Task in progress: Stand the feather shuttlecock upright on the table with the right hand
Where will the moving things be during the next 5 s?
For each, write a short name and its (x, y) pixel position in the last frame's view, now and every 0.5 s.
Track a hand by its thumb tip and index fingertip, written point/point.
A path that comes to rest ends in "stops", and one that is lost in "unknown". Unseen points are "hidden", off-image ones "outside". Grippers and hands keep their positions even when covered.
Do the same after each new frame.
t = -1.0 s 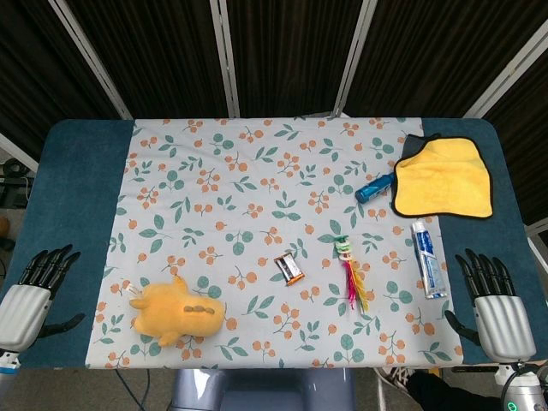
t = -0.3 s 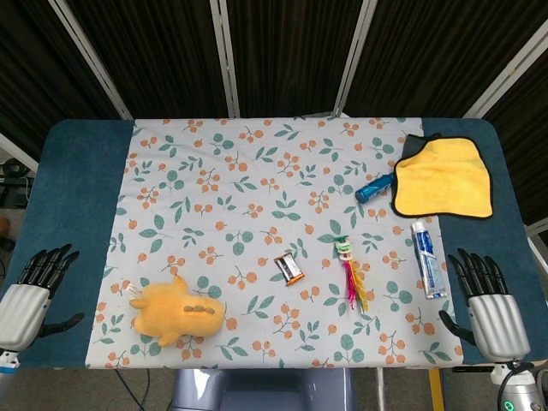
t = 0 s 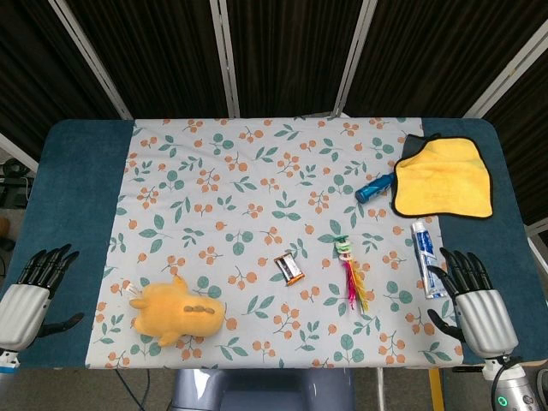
feather shuttlecock: (351, 271) (351, 271) (351, 271) (351, 271) (348, 271) (348, 271) (348, 271) (348, 271) (347, 269) (348, 265) (348, 259)
right robot hand: (429, 310)/(428, 267) (380, 303)/(374, 280) (369, 302)/(364, 283) (367, 301)/(356, 276) (365, 305)/(353, 283) (365, 305)/(357, 290) (362, 302)/(360, 296) (362, 301)/(362, 296) (361, 295)/(361, 291) (362, 289)/(362, 285) (361, 275)/(360, 271)

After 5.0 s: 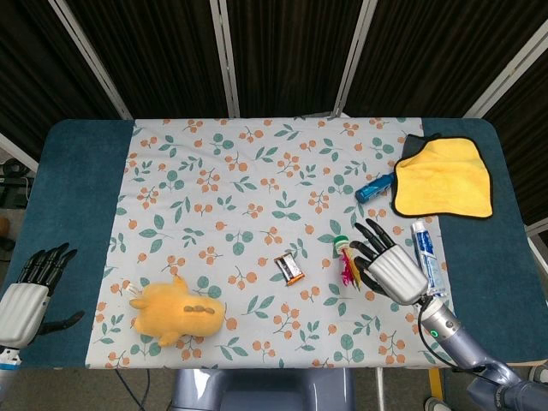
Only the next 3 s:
feather shuttlecock: (348, 259) (351, 265) (360, 262) (363, 260) (365, 265) (358, 256) (357, 255)
right robot hand: (361, 275)/(360, 271) (363, 264)/(361, 259) (370, 259)/(370, 253) (375, 258)/(374, 253) (379, 258)/(375, 248) (385, 254)/(369, 224) (410, 256)/(395, 213)

